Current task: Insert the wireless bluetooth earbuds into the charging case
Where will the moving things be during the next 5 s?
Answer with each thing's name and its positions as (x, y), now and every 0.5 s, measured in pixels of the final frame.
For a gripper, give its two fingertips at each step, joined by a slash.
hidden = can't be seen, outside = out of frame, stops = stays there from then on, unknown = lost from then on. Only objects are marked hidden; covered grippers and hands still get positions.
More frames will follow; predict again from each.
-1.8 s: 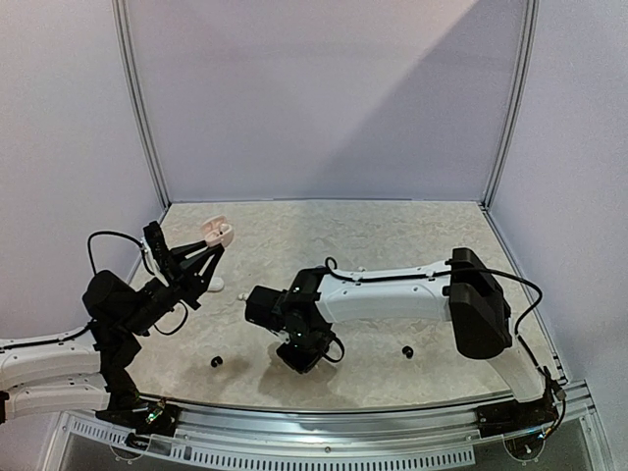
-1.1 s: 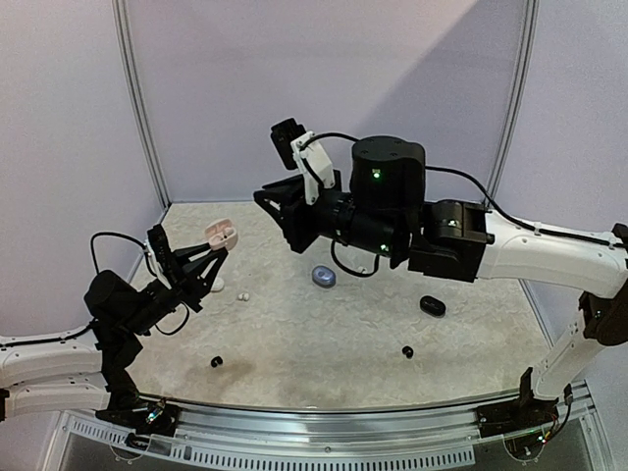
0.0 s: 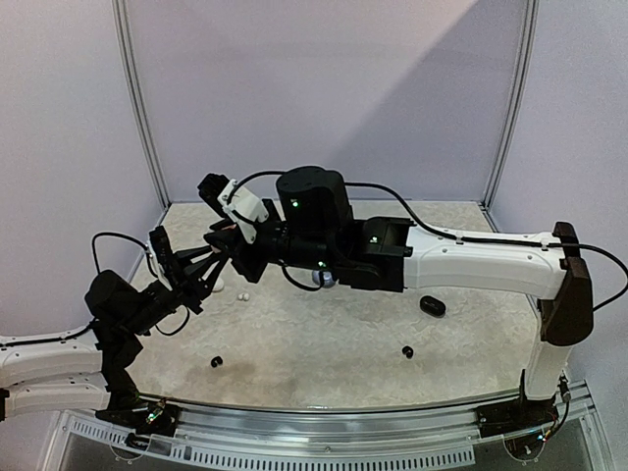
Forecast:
pink charging case: (223, 235) (222, 236) (222, 236) (224, 240) (233, 255) (238, 266) (239, 273) (239, 274) (239, 274) (273, 240) hidden
robot's left gripper: (222, 246)/(226, 252) (223, 247)/(227, 253) (223, 247)/(228, 253) (223, 247)/(227, 253) (229, 256)/(233, 264) (235, 273)/(237, 282) (236, 273)/(238, 283) (236, 276)/(238, 285) (236, 276)/(238, 285) (225, 245)/(241, 286) (223, 244)/(241, 284)
robot's right gripper: (206, 239)/(211, 232) (211, 243)/(216, 236) (206, 250)/(216, 233) (205, 252)/(218, 230) (218, 197)/(232, 179) (226, 253)/(237, 237) (248, 270)/(266, 234) (244, 289)/(252, 254) (240, 284)/(242, 271) (277, 244)/(283, 236) (354, 278)/(361, 279)

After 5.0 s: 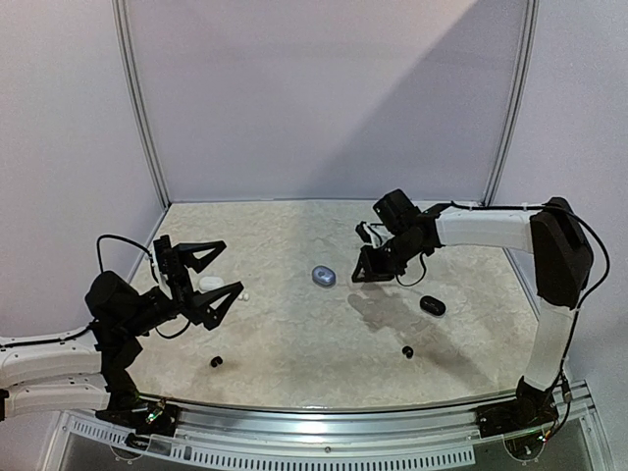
robot's left gripper: (223, 244)/(241, 284) (224, 246)/(241, 287) (225, 247)/(242, 288) (230, 246)/(250, 282) (217, 241)/(224, 278) (205, 269)/(197, 295) (208, 272)/(200, 296) (208, 280)/(203, 292) (211, 276)/(205, 288) (221, 272)/(217, 291) (221, 272)/(221, 293)
robot's right gripper: (354, 278)/(361, 278) (357, 290)/(365, 291) (353, 286)/(378, 287) (347, 271)/(379, 260) (354, 254)/(386, 239) (358, 262)/(389, 246) (358, 262)/(389, 247) (356, 262)/(387, 247) (353, 256)/(385, 243) (284, 231)/(310, 223) (228, 281)/(248, 270)

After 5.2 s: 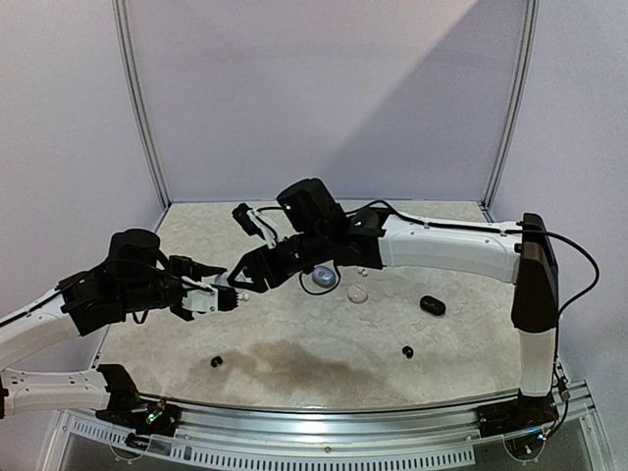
white charging case: (222, 280) (252, 284) (304, 258) (336, 241) (340, 245) (343, 251) (354, 259) (367, 269) (366, 261) (353, 239) (295, 239)
white earbud: (243, 296) (243, 296) (243, 296) (243, 296) (243, 296) (243, 297) (263, 303) (289, 311) (302, 315) stops
robot's left gripper: (224, 271)/(224, 292) (230, 268)/(231, 297) (240, 254)/(258, 282) (230, 281)/(259, 288) (233, 293)/(252, 296) (237, 297)/(250, 299) (253, 300)/(261, 301) (298, 314)/(306, 317) (293, 317)/(319, 329) (276, 290)/(302, 298) (262, 251)/(264, 264)
robot's right gripper: (230, 282)/(245, 274) (237, 283)/(243, 280) (317, 259)/(324, 259) (335, 244)/(342, 243) (338, 249)/(345, 248) (340, 254)/(347, 252) (350, 267)/(358, 265) (368, 276)/(375, 274) (373, 274)/(380, 271) (362, 250)/(370, 248) (306, 241)/(309, 234)

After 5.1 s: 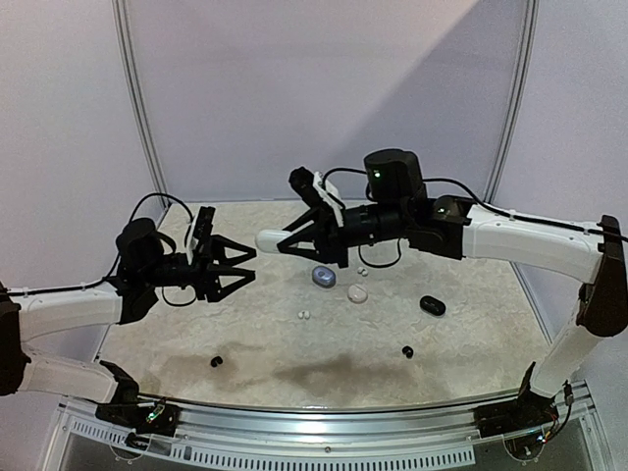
white charging case: (275, 241) (257, 258) (256, 258) (254, 258) (253, 258) (253, 258) (253, 258) (255, 261) (258, 268) (259, 274) (260, 278)
robot's left gripper: (254, 253)/(253, 275) (248, 263)/(247, 283) (249, 263)/(249, 271) (250, 261)/(250, 270) (251, 260)/(251, 274) (252, 261)/(252, 273) (253, 261)/(253, 271) (254, 262)/(254, 273) (256, 269)/(257, 282) (257, 275)/(258, 288) (258, 281)/(258, 294)
robot's right gripper: (280, 247)/(282, 238) (261, 265)/(262, 255) (259, 267)/(260, 257) (259, 267)/(260, 256) (257, 265)/(258, 254) (257, 265)/(257, 254) (257, 265)/(258, 254) (257, 272)/(258, 251) (258, 281)/(260, 256) (260, 286)/(262, 262) (262, 275)/(265, 252)

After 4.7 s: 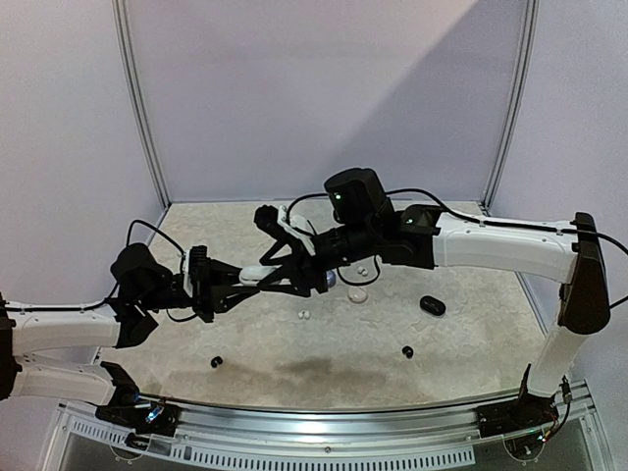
white charging case: (259, 275) (260, 276) (262, 271) (266, 269) stops
white earbud: (362, 271) (362, 271) (362, 271) (362, 271) (362, 271) (362, 271) (362, 271) (361, 271) (359, 272) (359, 271) (348, 255)
robot's left gripper: (257, 276)/(258, 289) (258, 281)/(258, 294) (258, 275)/(259, 285) (263, 274)/(264, 282) stops
robot's right gripper: (260, 285)/(263, 262) (264, 271)/(268, 248) (263, 258)/(268, 237) (265, 243)/(272, 223) (335, 190)/(350, 185) (360, 248)/(367, 243) (364, 264)/(372, 258) (360, 269)/(368, 264) (359, 269)/(361, 268) (359, 269)/(360, 269) (355, 247)/(355, 246)

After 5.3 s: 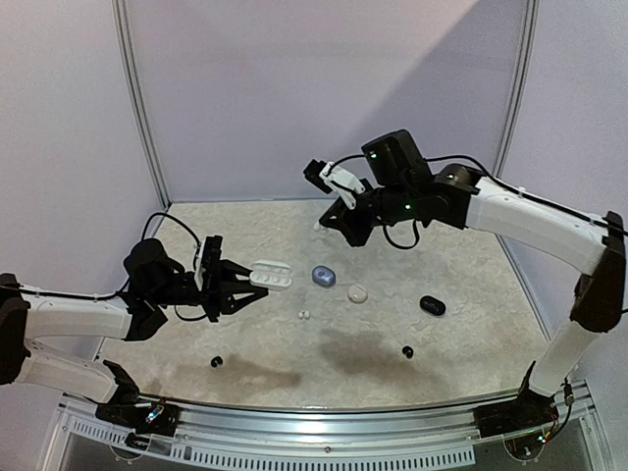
white earbud: (320, 227) (286, 250) (278, 267) (278, 273) (283, 278) (283, 282) (282, 286) (283, 280) (290, 258) (304, 246) (320, 311)
robot's left gripper: (267, 279)/(267, 290) (268, 281)/(267, 292) (268, 281)/(267, 293) (269, 284)/(268, 297) (269, 281)/(268, 294) (269, 276)/(269, 287) (269, 271)/(269, 283) (270, 269)/(270, 281) (272, 278)/(272, 290) (272, 278)/(272, 289) (267, 266)/(269, 275)
robot's right gripper: (323, 222)/(323, 221) (280, 252)/(280, 252) (277, 260)/(277, 260) (275, 267)/(275, 267) (282, 272)/(282, 272) (281, 275)/(281, 275) (281, 278)/(281, 278) (283, 273)/(283, 273) (289, 245)/(289, 245) (300, 227)/(300, 227) (327, 298)/(327, 298)

